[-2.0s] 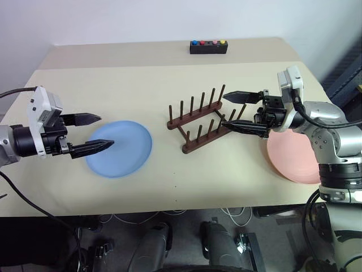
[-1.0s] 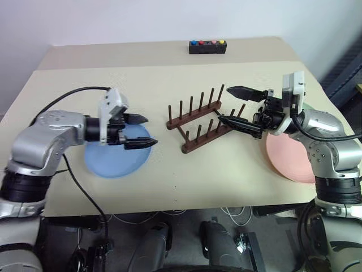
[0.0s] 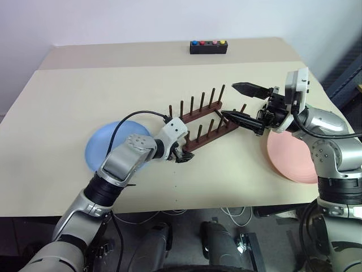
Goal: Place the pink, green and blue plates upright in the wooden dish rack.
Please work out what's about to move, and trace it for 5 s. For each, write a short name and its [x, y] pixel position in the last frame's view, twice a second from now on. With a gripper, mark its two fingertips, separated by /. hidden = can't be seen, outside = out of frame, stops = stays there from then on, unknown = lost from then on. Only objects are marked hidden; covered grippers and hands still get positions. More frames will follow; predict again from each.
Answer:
wooden dish rack: [206, 123] [201, 120] [215, 112] [213, 118] [210, 124] [214, 124] [214, 123] [211, 117] [208, 105] [205, 104] [205, 104]
left gripper: [184, 139]/[195, 155] [183, 144]/[188, 148] [187, 135]/[191, 140] [178, 120]/[181, 132] [168, 105]/[171, 124] [182, 139]/[183, 141] [189, 154]/[190, 156] [188, 137]/[189, 140] [181, 122]/[182, 125] [177, 121]/[178, 123] [171, 136]/[173, 138]
right gripper: [231, 86]/[221, 112] [235, 82]/[223, 109] [235, 78]/[223, 106] [234, 88]/[227, 114] [234, 99]/[230, 122] [227, 141]/[226, 143] [222, 143]/[222, 146] [221, 134]/[220, 137] [222, 121]/[222, 123] [219, 118]/[218, 121] [218, 118]/[217, 121]

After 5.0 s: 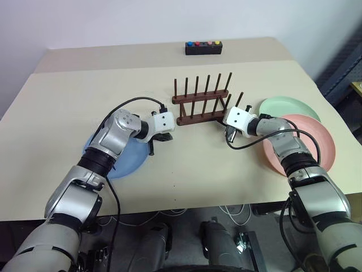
pink plate: [299, 146] [299, 146] [299, 146] [299, 147] [299, 147] [300, 147] [305, 150] [305, 150] [303, 147] [301, 144] [300, 139]
green plate: [290, 119] [290, 119] [290, 119] [290, 119] [290, 119] [291, 120] [296, 122] [296, 122] [296, 120] stops
left gripper: [171, 136]/[173, 138] [182, 124]/[183, 126] [176, 117]/[177, 119] [165, 110]/[171, 119] [154, 103]/[165, 118] [145, 97]/[158, 117] [153, 112]/[160, 137] [167, 116]/[170, 147] [167, 118]/[170, 149] [168, 121]/[170, 152] [168, 122]/[170, 153]
right gripper: [218, 118]/[217, 121] [221, 118]/[220, 121] [221, 118]/[220, 121] [225, 105]/[220, 112] [229, 92]/[221, 104] [236, 80]/[221, 97] [268, 110]/[253, 126] [289, 155]/[277, 177] [289, 158]/[280, 174] [289, 162]/[284, 171] [290, 162]/[288, 165]

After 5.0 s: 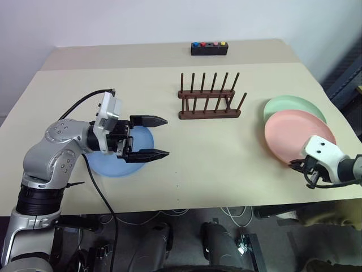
pink plate: [300, 139] [300, 63] [264, 35] [246, 52] [244, 61] [240, 77] [242, 77] [239, 77] stops
green plate: [295, 118] [294, 121] [296, 121] [296, 121] [294, 120] [294, 120] [296, 121] [294, 120] [292, 118] hidden [224, 6]
left gripper: [168, 122]/[170, 153] [166, 118]/[168, 148] [158, 111]/[164, 141] [152, 113]/[161, 142] [153, 113]/[161, 142] [153, 113]/[162, 142] [154, 113]/[163, 143] [158, 116]/[165, 147] [159, 120]/[165, 151] [158, 119]/[165, 150] [154, 117]/[161, 147]
right gripper: [290, 162]/[288, 165] [294, 82]/[290, 86] [280, 22]/[277, 23] [262, 39]/[259, 40] [257, 47]/[254, 48] [252, 50]/[249, 51] [273, 41]/[259, 45] [283, 112]/[270, 131] [276, 128]/[273, 131] [288, 0]/[286, 0] [253, 0]/[250, 0]

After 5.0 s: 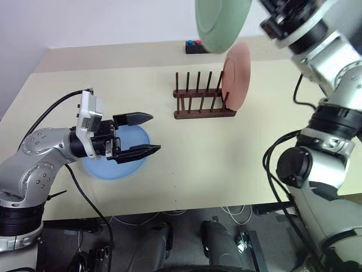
green plate: [224, 6] [210, 48] [211, 57] [210, 68] [209, 76] [212, 77] [207, 76] [213, 77] stops
blue plate: [117, 151] [114, 152] [114, 152] [114, 152] [114, 152] [116, 151] [114, 152] [118, 150] [117, 150] [128, 133] [127, 73]
left gripper: [154, 117]/[161, 147] [154, 118]/[163, 148] [155, 118]/[164, 148] [154, 118]/[163, 148] [154, 117]/[163, 147] [148, 114]/[159, 142] [75, 108]/[97, 120] [97, 138]/[85, 146] [105, 143]/[93, 149] [105, 139]/[103, 142] [106, 94]/[106, 99]
right gripper: [253, 0]/[250, 0] [219, 33]/[216, 35] [218, 41]/[214, 42] [217, 45]/[212, 46] [218, 45]/[213, 46] [239, 22]/[233, 28] [215, 77]/[214, 110] [210, 75]/[205, 107] [212, 70]/[206, 100] [212, 74]/[205, 104] [161, 100]/[168, 138]

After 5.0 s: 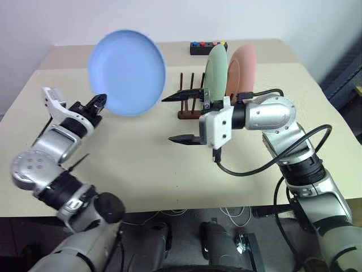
wooden dish rack: [209, 101] [207, 101] [207, 101] [204, 101] [204, 101] [203, 101] [202, 101] [201, 101] stops
pink plate: [241, 78] [238, 78] [238, 78] [235, 78] [234, 77] [233, 77] [232, 76] [231, 76] stops
green plate: [215, 78] [213, 78] [213, 78] [210, 78] [210, 77] [209, 77] [208, 77] [207, 77] stops
blue plate: [127, 73] [145, 75] [156, 75] [158, 60] [164, 53] [177, 53] [189, 53] [188, 49] [191, 54] [190, 53] [189, 51]
left gripper: [106, 94]/[106, 99] [122, 97]/[123, 101] [124, 92]/[126, 96] [130, 86]/[126, 90] [117, 86]/[119, 93] [112, 94]/[124, 108] [107, 103]/[128, 122] [105, 101]/[127, 120] stops
right gripper: [161, 100]/[168, 138] [161, 98]/[169, 126] [165, 111]/[169, 116] [163, 98]/[167, 104] [167, 77]/[169, 82] [179, 57]/[178, 60] [191, 37]/[187, 38] [191, 28]/[187, 29] [196, 29]/[193, 31] [195, 27]/[191, 28] [194, 23]/[190, 25]

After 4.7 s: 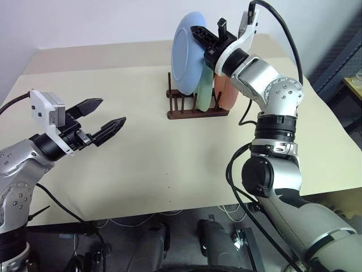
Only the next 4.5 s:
green plate: [204, 77] [204, 77] [206, 77] [209, 78] [212, 78] [213, 78] [214, 78] [215, 78] [214, 78] [212, 78]
blue plate: [189, 53] [189, 50] [187, 59] [186, 76] [187, 81] [190, 80] [191, 80] [192, 80] stops
left gripper: [103, 99]/[126, 117] [104, 99]/[127, 117] [105, 99]/[127, 117] [103, 98]/[126, 116] [101, 97]/[124, 114] [104, 98]/[126, 116] [113, 103]/[134, 122] [128, 109]/[144, 131] stops
right gripper: [193, 26]/[190, 27] [194, 21]/[190, 23] [192, 32]/[188, 33] [185, 41]/[179, 42] [183, 33]/[175, 34] [199, 19]/[185, 18] [220, 31]/[203, 28] [223, 92]/[218, 93] [226, 95]/[223, 98] [223, 85]/[222, 88]

